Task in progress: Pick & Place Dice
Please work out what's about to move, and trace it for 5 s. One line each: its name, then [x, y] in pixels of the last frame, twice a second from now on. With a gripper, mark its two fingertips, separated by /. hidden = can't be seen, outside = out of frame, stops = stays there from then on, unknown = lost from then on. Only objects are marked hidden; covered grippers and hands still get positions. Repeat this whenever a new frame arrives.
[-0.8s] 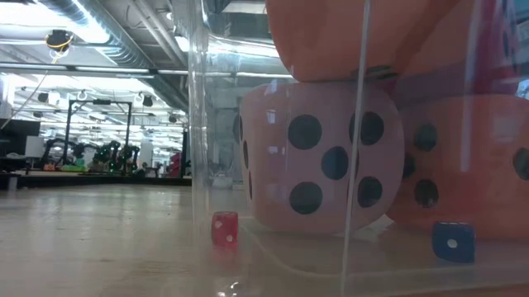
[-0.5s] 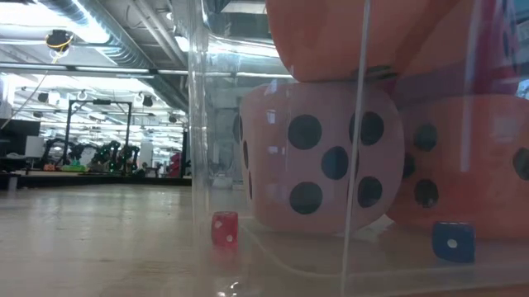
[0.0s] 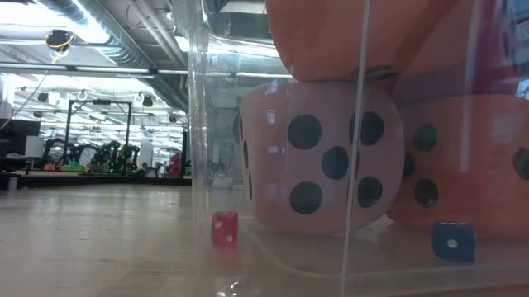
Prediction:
small red die: [225, 229] [229, 227] [233, 224] stops
robot's left gripper: outside outside outside outside outside outside outside outside [179, 9]/[179, 8] [174, 35]/[174, 35] [171, 46]/[171, 45]
robot's right gripper: outside outside outside outside outside outside outside outside outside [395, 42]/[395, 42] [377, 52]/[377, 53]

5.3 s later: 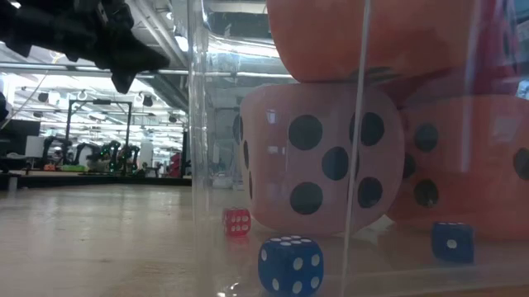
robot's left gripper: [170, 63]/[170, 63] [168, 76]/[168, 75] [158, 108]/[158, 107] [150, 97]/[150, 97] [145, 102]/[145, 102] [145, 110]/[145, 110] stops
robot's right gripper: [374, 60]/[374, 60] [375, 85]/[375, 86] [378, 110]/[378, 110] [377, 110]/[377, 110] [378, 121]/[379, 122] [382, 132]/[382, 134] stops

